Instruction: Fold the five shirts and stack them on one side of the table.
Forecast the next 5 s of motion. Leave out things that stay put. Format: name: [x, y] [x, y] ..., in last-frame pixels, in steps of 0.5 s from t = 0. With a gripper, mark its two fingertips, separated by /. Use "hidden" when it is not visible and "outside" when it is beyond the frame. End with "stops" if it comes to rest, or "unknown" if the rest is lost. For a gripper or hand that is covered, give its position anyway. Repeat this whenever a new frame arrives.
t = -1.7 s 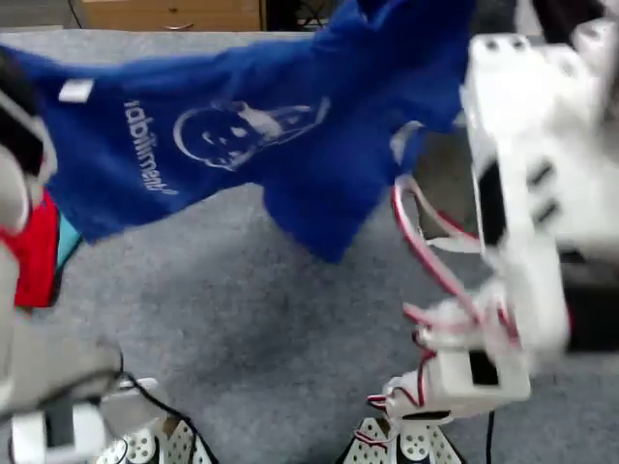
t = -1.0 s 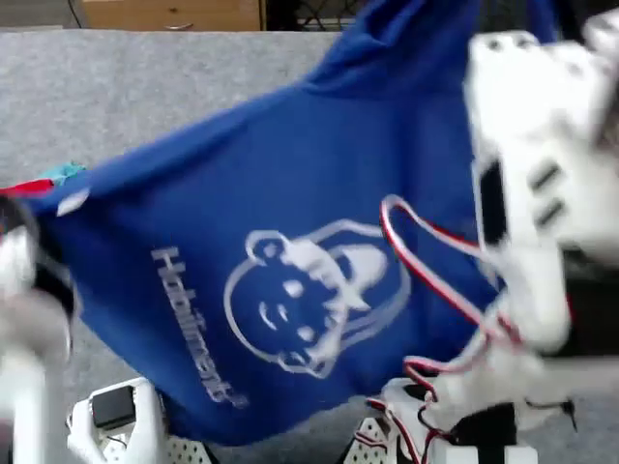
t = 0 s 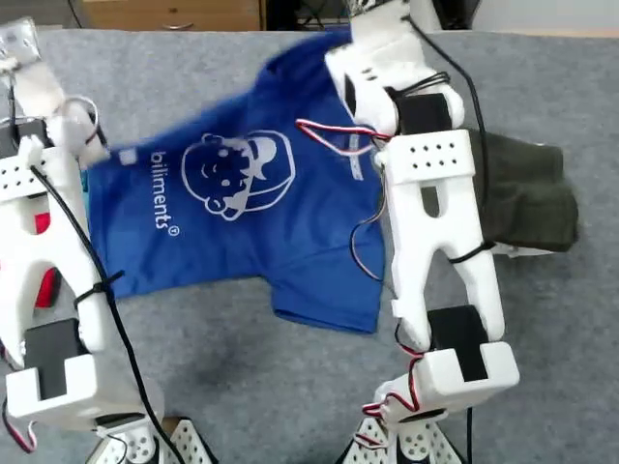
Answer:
blue printed T-shirt: [253, 195] [255, 224] [254, 235] [240, 186] [289, 201] [310, 231] [264, 203] [266, 204] [278, 243] [280, 254] [280, 255]
left gripper: [89, 155]/[82, 159] [108, 244]/[101, 248] [105, 232]/[97, 235] [56, 93]/[48, 96] [5, 161]/[0, 165] [29, 220]/[22, 223] [70, 150]/[62, 153] [99, 165]/[91, 168] [139, 269]/[131, 271] [142, 304]/[134, 306] [145, 316]/[137, 318]
right gripper: [353, 66]/[363, 63] [362, 200]/[371, 196] [369, 225]/[378, 221] [400, 73]/[412, 71] [494, 57]/[515, 58] [483, 34]/[504, 32] [380, 18]/[392, 15] [371, 82]/[380, 79] [389, 191]/[398, 187] [414, 259]/[422, 254] [419, 291]/[427, 286]

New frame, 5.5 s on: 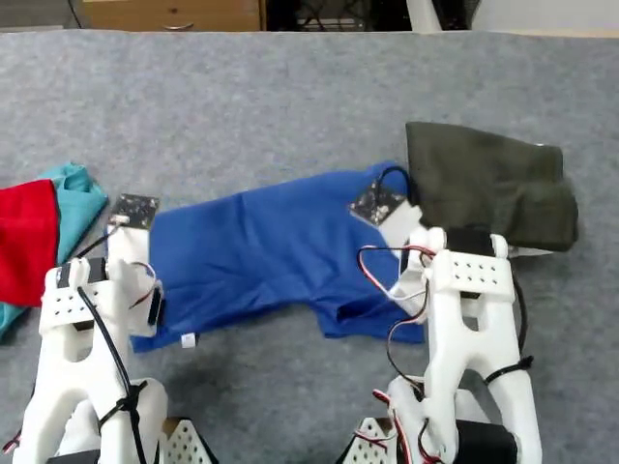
blue printed T-shirt: [280, 255] [280, 255] [280, 255] [280, 255] [280, 255] [279, 255] [258, 260] [221, 269] stops
left gripper: [153, 326]/[143, 327] [145, 293]/[116, 291] [128, 245]/[106, 244] [133, 240]/[118, 242] [116, 247]/[99, 249] [135, 299]/[106, 304] [113, 302]/[103, 304] [78, 292]/[68, 297] [83, 286]/[65, 295] [90, 284]/[68, 292] [85, 282]/[70, 285]
right gripper: [418, 307]/[426, 303] [405, 280]/[429, 269] [385, 230]/[410, 219] [359, 195]/[384, 187] [375, 167]/[398, 158] [379, 145]/[402, 138] [370, 143]/[395, 133] [355, 162]/[378, 150] [320, 249]/[334, 228] [340, 370]/[346, 342] [336, 378]/[339, 348]

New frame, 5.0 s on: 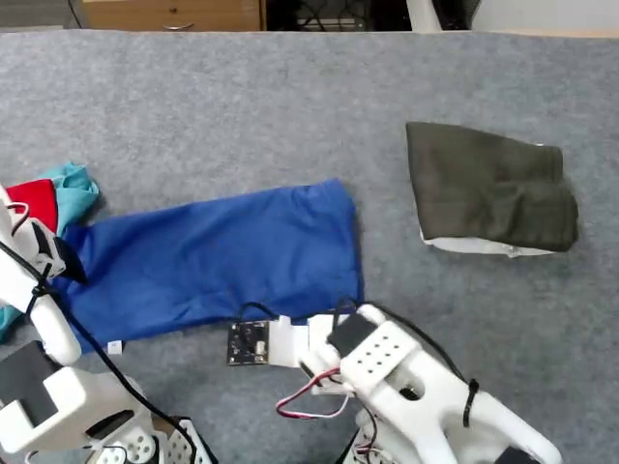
left gripper: [85, 282]/[70, 285] [85, 282]/[70, 285] [85, 281]/[69, 284] [82, 276]/[68, 280] [82, 276]/[67, 280] [78, 276]/[65, 280] [78, 276]/[65, 280] [78, 276]/[65, 280] [82, 278]/[60, 287] [89, 288]/[60, 301] [102, 298]/[68, 313]
right gripper: [337, 379]/[339, 348] [329, 360]/[330, 351] [324, 336]/[326, 327] [313, 301]/[314, 292] [303, 263]/[304, 254] [292, 246]/[293, 236] [298, 264]/[305, 238] [263, 276]/[272, 253] [295, 267]/[305, 244] [314, 264]/[326, 242] [317, 263]/[331, 242]

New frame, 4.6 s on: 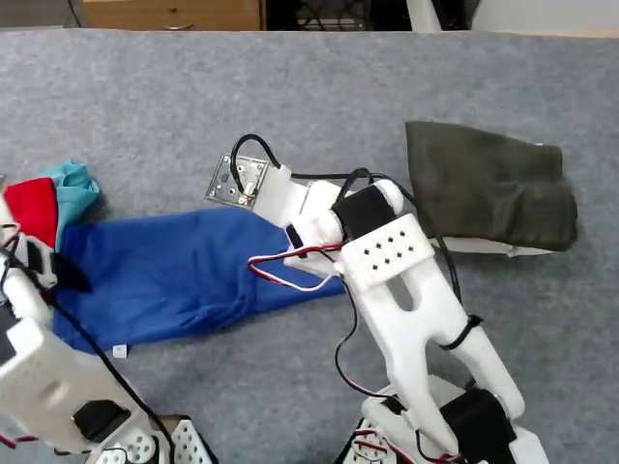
blue printed T-shirt: [208, 269] [208, 269] [208, 269] [208, 269] [200, 271] [215, 271] [251, 262] [270, 257] [274, 255] [277, 253] [280, 253]
left gripper: [91, 290]/[60, 304] [104, 300]/[70, 315] [79, 293]/[54, 309] [96, 301]/[58, 317] [79, 310]/[65, 317] [104, 285]/[97, 289] [188, 257]/[179, 256] [288, 249]/[280, 246] [314, 247]/[307, 244] [330, 247]/[307, 238] [271, 176]/[246, 172]
right gripper: [317, 263]/[331, 242] [317, 263]/[331, 242] [317, 263]/[331, 242] [317, 263]/[331, 242] [317, 263]/[331, 242] [339, 213]/[355, 191] [440, 224]/[461, 204] [476, 230]/[497, 212] [476, 230]/[497, 212] [476, 230]/[497, 212] [445, 237]/[466, 217]

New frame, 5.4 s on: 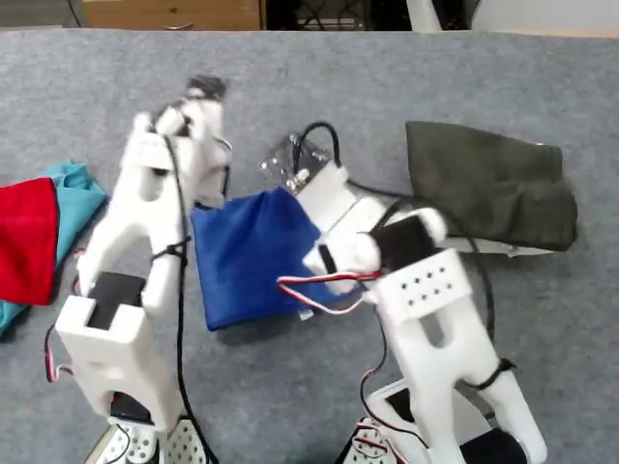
blue printed T-shirt: [276, 253] [276, 253] [276, 253] [276, 253] [276, 253] [276, 253] [276, 253] [276, 253] [276, 253] [316, 224] [366, 188]
left gripper: [221, 209]/[196, 206] [233, 230]/[213, 228] [213, 215]/[193, 213] [195, 228]/[181, 227] [199, 230]/[186, 230] [195, 233]/[182, 234] [195, 233]/[182, 234] [195, 233]/[182, 234] [195, 233]/[181, 234] [189, 227]/[177, 230] [182, 219]/[173, 225]
right gripper: [339, 282]/[359, 263] [353, 305]/[372, 289] [355, 253]/[376, 238] [336, 218]/[358, 209] [350, 216]/[371, 207] [334, 253]/[359, 245] [315, 259]/[344, 257] [314, 278]/[350, 272] [319, 278]/[338, 275] [362, 238]/[371, 236] [411, 189]/[420, 189]

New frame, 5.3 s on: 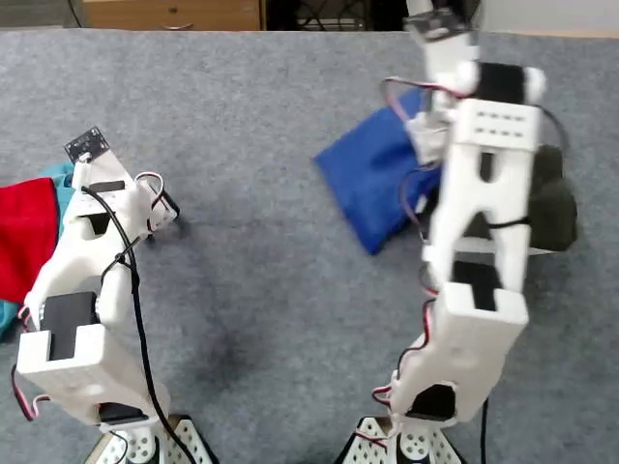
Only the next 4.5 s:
blue printed T-shirt: [397, 166] [446, 171] [487, 177] [490, 186] stops
red shirt: [21, 244] [21, 244] [21, 244] [21, 244] [21, 244] [14, 241] [73, 176] [237, 266] [237, 273] [237, 280]
left gripper: [178, 215]/[170, 221] [178, 215]/[170, 221] [175, 213]/[167, 219] [129, 193]/[117, 204] [26, 239]/[15, 258] outside [75, 160]/[68, 164] [263, 298]/[255, 293] [182, 301]/[172, 299] [100, 303]/[89, 305]
right gripper: [440, 160]/[449, 160] [506, 173]/[515, 175] [558, 186]/[567, 189] [555, 192]/[572, 196] [506, 179]/[529, 184] [493, 176]/[516, 181] [493, 176]/[516, 181] [486, 168]/[509, 172] [374, 197]/[396, 193] [263, 225]/[283, 214]

